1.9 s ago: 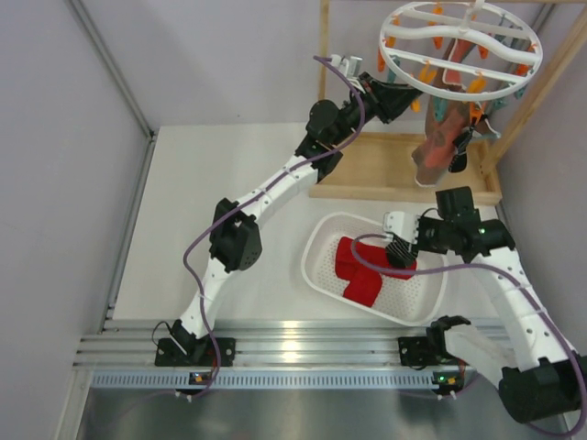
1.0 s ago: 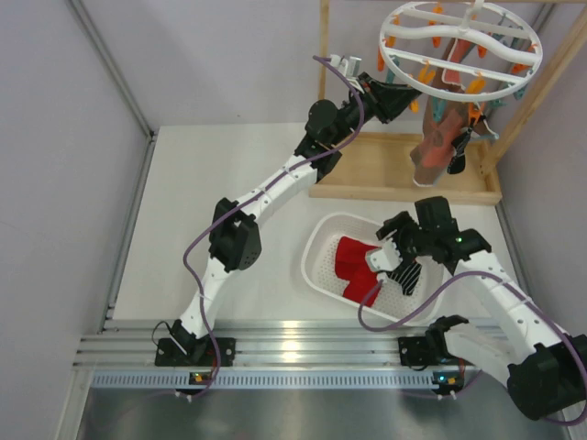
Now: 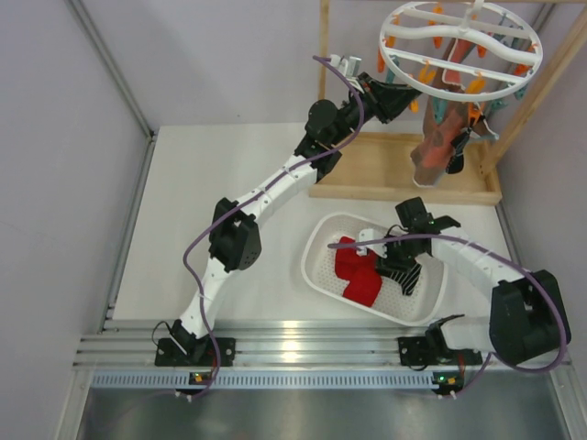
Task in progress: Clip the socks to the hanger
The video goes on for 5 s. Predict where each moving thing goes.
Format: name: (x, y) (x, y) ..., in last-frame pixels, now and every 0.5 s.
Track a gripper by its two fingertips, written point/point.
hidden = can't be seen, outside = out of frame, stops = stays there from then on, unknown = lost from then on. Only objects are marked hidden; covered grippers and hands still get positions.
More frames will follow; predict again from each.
black striped sock: (402, 274) (407, 260) (411, 210) (416, 163) (416, 139) (414, 137) (414, 137) (418, 131) (417, 127) (417, 126) (420, 121)
robot's right gripper: (388, 269)/(388, 257) (393, 257)/(393, 257) (414, 207)/(414, 207) (420, 150)/(421, 149) (424, 120)/(425, 120) (417, 124)/(417, 124) (416, 124)/(416, 124) (420, 117)/(420, 117) (420, 111)/(421, 111) (420, 112)/(420, 112) (423, 106)/(423, 106)

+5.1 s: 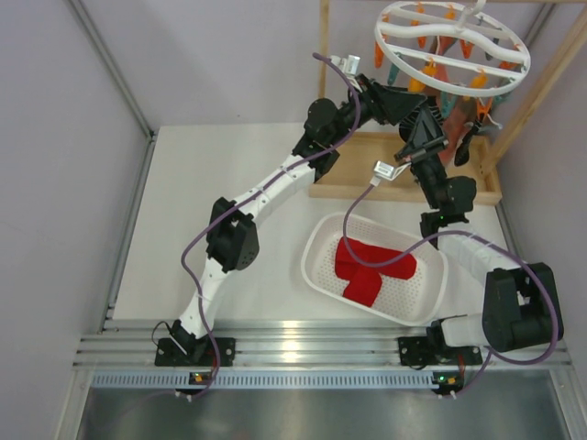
black striped sock: (421, 120) (435, 118) (468, 115) (486, 112) (487, 113) (487, 113) stops
brown and pink garment: (449, 114) (441, 113) (433, 107) (424, 103) (431, 104) (430, 105) (423, 106) stops
dark sock: (466, 144) (471, 145) (490, 109) (499, 85) (501, 87) (501, 87) (498, 85) (494, 86) stops
robot's left gripper: (409, 90)/(423, 94) (397, 80)/(412, 86) (380, 85)/(398, 90) (376, 80)/(393, 84) (388, 81)/(404, 86) (392, 72)/(405, 77) (394, 73)/(401, 75) (401, 73)/(407, 75) (408, 75)/(413, 77) stops
robot's right gripper: (424, 105)/(424, 105) (443, 105)/(443, 104) (472, 108)/(472, 108) (477, 114)/(477, 113) (476, 114)/(477, 113) (475, 115)/(476, 115) (472, 121)/(477, 116) (434, 158)/(450, 132) (391, 149)/(403, 137) (392, 107)/(403, 100) (400, 91)/(404, 88)

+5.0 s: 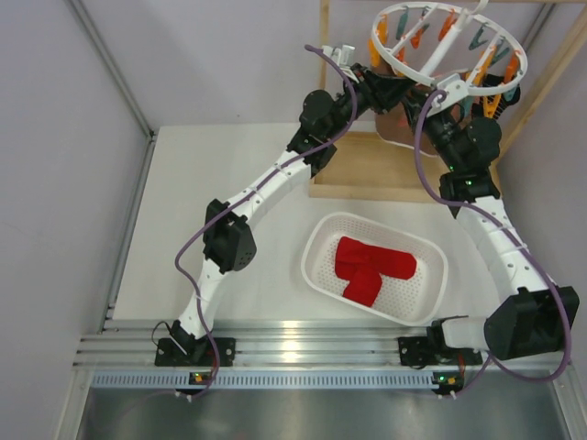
black striped sock: (492, 112) (491, 112) (491, 112) (491, 112) (489, 116) (487, 120) stops
robot's right gripper: (400, 91)/(404, 88) (401, 90)/(405, 88) (403, 93)/(407, 90) (404, 93)/(409, 91) (397, 104)/(412, 93) (408, 163)/(430, 145) (394, 221)/(398, 207) (390, 258)/(391, 245) (352, 265)/(352, 250) (350, 252)/(350, 251) (371, 250)/(371, 249)

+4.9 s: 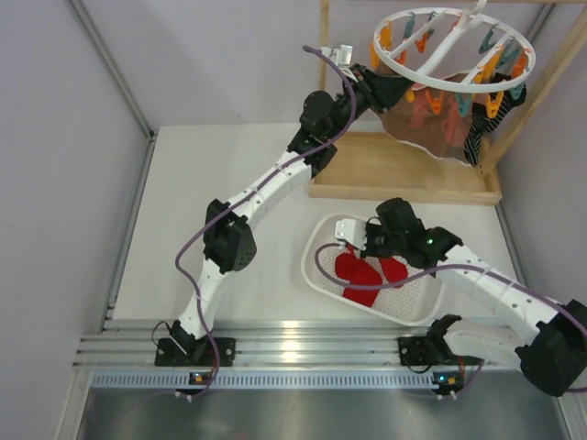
black striped sock: (485, 124) (484, 124) (483, 124) (486, 124) (485, 124) (486, 123) (486, 123) (496, 114) (507, 106) stops
red sock: (382, 260) (390, 262) (399, 265) (399, 266) (397, 267) (395, 259) (386, 213) (412, 160) (410, 140) (403, 141) (397, 143)
red sock: (360, 279) (361, 273) (362, 268) stops
brown and pink garment: (430, 113) (430, 112) (429, 111) (431, 112) (431, 111) (431, 112) (432, 111) (433, 108) (433, 104) stops
robot's right gripper: (365, 242)/(365, 241) (382, 274)/(382, 274) (386, 264)/(387, 252) (379, 271)/(380, 262) (375, 271)/(377, 263) (378, 267)/(378, 267) (396, 205)/(396, 205) (416, 151)/(416, 151) (415, 127)/(415, 126) (410, 124)/(411, 123) (402, 126)/(402, 126)

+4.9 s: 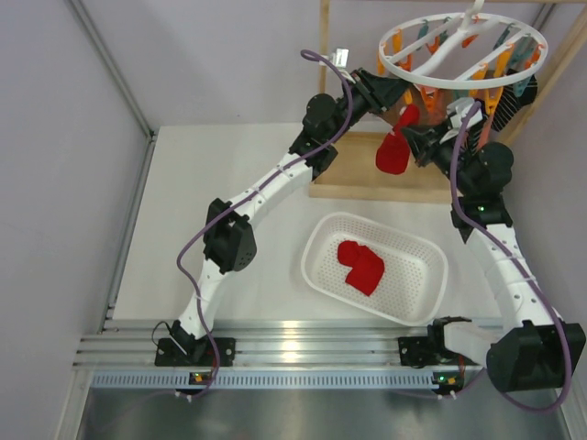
black striped sock: (510, 106) (511, 106) (512, 105) (512, 105) (513, 104) (511, 104) (509, 104) (506, 96) (503, 85) (498, 74) (496, 68)
red sock: (396, 143) (399, 140) (399, 139) (401, 136) (407, 129) (398, 133) (400, 130) (412, 127) (427, 125) (441, 124) (444, 130)
brown and pink garment: (437, 104) (438, 104) (438, 104) (439, 104) (439, 104) (438, 104) (436, 104) (432, 105) (426, 108) (416, 109) (408, 107)
robot's left gripper: (406, 80)/(410, 79) (408, 82)/(412, 81) (408, 82)/(412, 81) (409, 83)/(413, 82) (411, 84)/(415, 83) (411, 83)/(415, 82) (409, 82)/(414, 81) (404, 83)/(416, 79) (387, 97)/(403, 94) (375, 93)/(391, 93) (377, 78)/(394, 81)
robot's right gripper: (402, 126)/(403, 125) (401, 126)/(402, 126) (401, 120)/(402, 119) (406, 114)/(406, 113) (407, 112)/(407, 111) (404, 109)/(405, 109) (406, 107)/(406, 107) (413, 94)/(414, 93) (429, 93)/(430, 93) (454, 103)/(455, 103) (454, 110)/(455, 110)

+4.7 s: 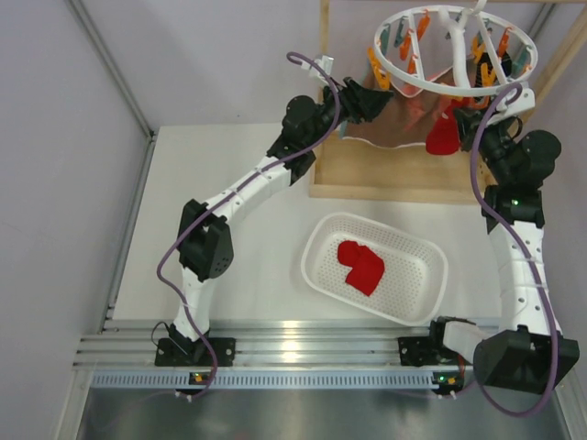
black striped sock: (493, 69) (499, 67) (496, 62) (488, 60) (484, 61) (475, 63) (472, 63) stops
red sock: (447, 126) (442, 133) (448, 135) (448, 137) (441, 147) (441, 152) (451, 145) (453, 145) (445, 153) stops
robot's left gripper: (375, 92)/(391, 92) (378, 73)/(394, 76) (380, 80)/(395, 83) (394, 87)/(405, 92) (404, 90)/(409, 92) (409, 88)/(414, 91) (410, 89)/(415, 92) (411, 90)/(416, 92) (412, 90)/(417, 92) (412, 89)/(418, 92) (411, 83)/(421, 87)
robot's right gripper: (457, 107)/(458, 106) (454, 112)/(455, 112) (459, 117)/(460, 116) (461, 115)/(462, 115) (448, 125)/(468, 117) (430, 133)/(440, 126) (404, 120)/(415, 113) (404, 113)/(415, 106) (404, 106)/(412, 100) (407, 102)/(411, 99) (409, 101)/(413, 98)

